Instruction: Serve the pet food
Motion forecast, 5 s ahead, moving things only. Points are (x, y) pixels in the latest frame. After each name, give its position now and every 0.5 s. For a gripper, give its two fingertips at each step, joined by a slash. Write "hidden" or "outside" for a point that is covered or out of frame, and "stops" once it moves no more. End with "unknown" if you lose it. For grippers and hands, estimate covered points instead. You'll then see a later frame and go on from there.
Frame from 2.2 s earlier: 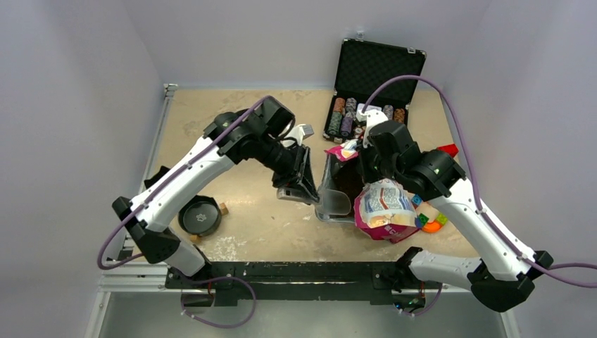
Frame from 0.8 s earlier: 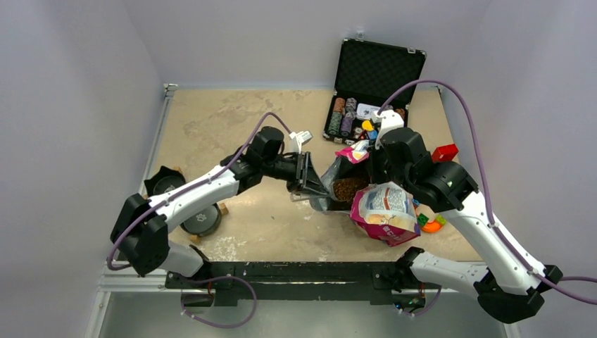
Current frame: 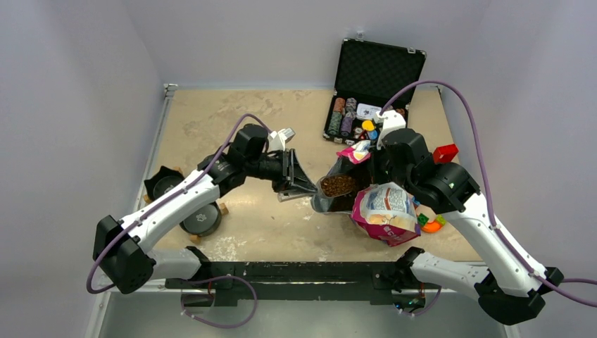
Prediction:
clear plastic scoop: (324, 189) (334, 182) (330, 186) (323, 190) (309, 182) (273, 126) (220, 130) (196, 145) (186, 162) (179, 179) (177, 190)
pink pet food bag: (370, 198) (371, 198) (372, 200) (372, 200) (372, 200) (373, 201) (373, 202) (372, 205) (372, 210) stops
robot's left gripper: (313, 193)/(316, 190) (320, 188)/(321, 185) (317, 192)/(318, 189) (309, 198)/(309, 195) (296, 190)/(294, 188) (269, 138)/(268, 135) (214, 139)/(213, 136) (199, 160)/(196, 157) (190, 171)/(188, 167) (183, 182)/(181, 178) (184, 194)/(181, 190)
robot's right gripper: (368, 165)/(368, 165) (370, 165)/(370, 165) (371, 167)/(371, 166) (370, 167)/(371, 167) (371, 166)/(372, 166) (372, 167)/(373, 167) (374, 172)/(374, 172) (372, 177)/(372, 177) (370, 184)/(370, 184) stops

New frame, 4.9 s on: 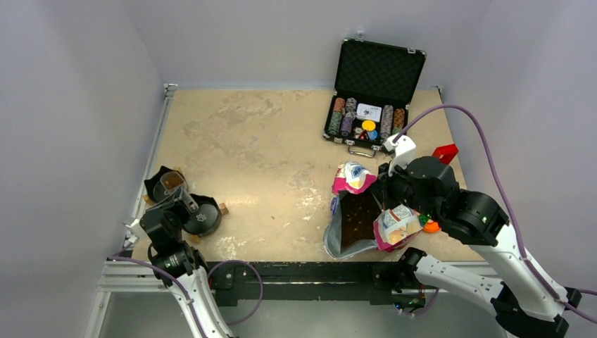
clear plastic scoop: (177, 190) (176, 191) (175, 190) (175, 189) (171, 184) (168, 176) (226, 148) (297, 168) (328, 192) (327, 204) (344, 200)
robot's left gripper: (184, 193)/(181, 188) (184, 198)/(180, 193) (183, 196)/(179, 191) (181, 193)/(177, 188) (175, 184)/(172, 178) (172, 174)/(169, 168) (228, 154)/(230, 148) (286, 171)/(289, 171) (320, 196)/(326, 195) (318, 201)/(325, 197) (341, 206)/(347, 202)
robot's right gripper: (369, 186)/(369, 186) (369, 186)/(369, 186) (370, 185)/(370, 184) (371, 184)/(371, 184) (372, 183)/(372, 182) (371, 182)/(371, 182) (375, 173)/(375, 173) (380, 166)/(380, 166) (379, 164)/(379, 164) (375, 161)/(375, 161) (374, 162)/(374, 162)

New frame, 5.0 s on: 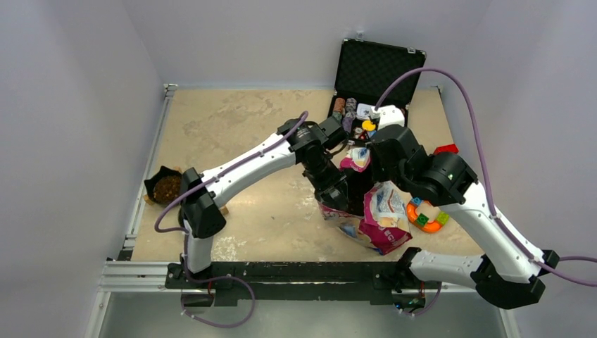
clear plastic scoop: (343, 201) (352, 195) (347, 193) (344, 186) (339, 187) (333, 189) (327, 190) (329, 188) (328, 188) (319, 186) (313, 161)
robot's left gripper: (340, 206)/(346, 201) (354, 204)/(359, 201) (334, 195)/(336, 193) (329, 189)/(330, 188) (324, 195)/(325, 193) (315, 198)/(316, 195) (315, 194)/(316, 192) (316, 191)/(316, 189) (315, 193)/(315, 190) (306, 196)/(305, 193) (301, 166)/(298, 163)
robot's right gripper: (374, 162)/(374, 162) (380, 167)/(380, 167) stops

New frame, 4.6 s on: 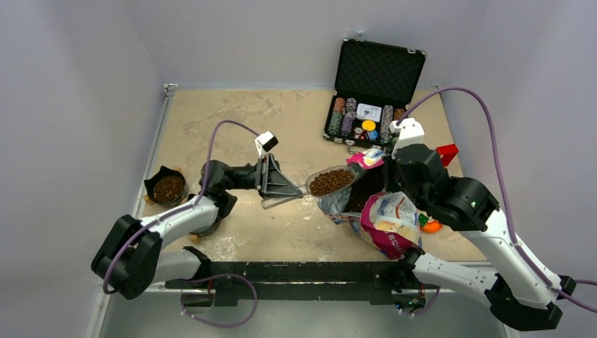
clear plastic scoop: (317, 186) (313, 154) (296, 127) (249, 120) (215, 150) (206, 168) (204, 173) (200, 167) (194, 171) (189, 176) (183, 180)
robot's left gripper: (302, 194)/(300, 191) (300, 162)/(298, 159) (288, 137)/(286, 133) (247, 133)/(246, 130) (218, 162)/(216, 159) (210, 178)/(209, 174) (208, 183)/(207, 178) (205, 176)/(203, 172) (200, 177)/(198, 173) (189, 179)/(186, 175) (189, 184)/(186, 180)

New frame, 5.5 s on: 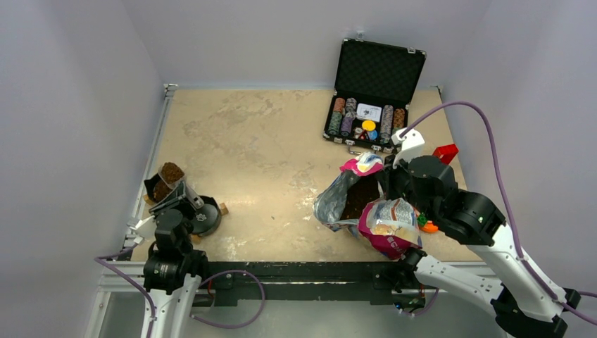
clear plastic scoop: (179, 183) (177, 190) (177, 195) (177, 197) (177, 198) (177, 198) (177, 196) (177, 193) (175, 188) (172, 182) (171, 179)
robot's left gripper: (185, 186)/(182, 182) (184, 193)/(180, 189) (186, 201)/(183, 196) (186, 203)/(183, 198) (185, 206)/(182, 201) (186, 203)/(183, 197) (187, 201)/(184, 195) (185, 198)/(182, 192) (182, 192)/(178, 187) (178, 178)/(173, 173) (178, 178)/(174, 173)

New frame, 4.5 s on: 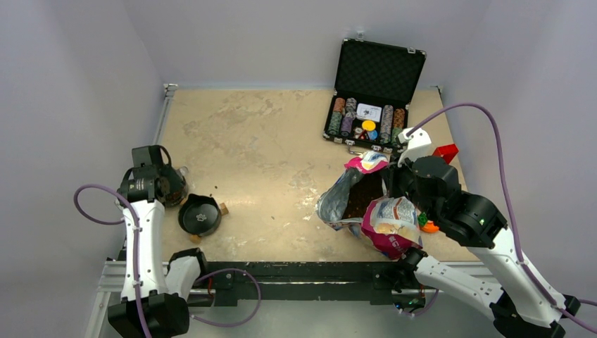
clear plastic scoop: (172, 181) (171, 179) (196, 175) (295, 176) (343, 190) (351, 199) (365, 203) (351, 211) (342, 211) (340, 206) (340, 206)
robot's left gripper: (178, 178)/(174, 173) (177, 177)/(173, 172) (201, 172)/(198, 165) (290, 186)/(293, 181) (336, 194)/(342, 195) (343, 210)/(349, 214) (363, 221)/(366, 224) (336, 215)/(338, 216) (330, 210)/(331, 210) (325, 206)/(326, 205) (324, 208)/(325, 206)
robot's right gripper: (381, 170)/(381, 170) (381, 170)/(382, 170) (379, 170)/(380, 170) (378, 167)/(379, 167) (377, 170)/(378, 170) (384, 174)/(384, 174) (390, 180)/(390, 180) stops

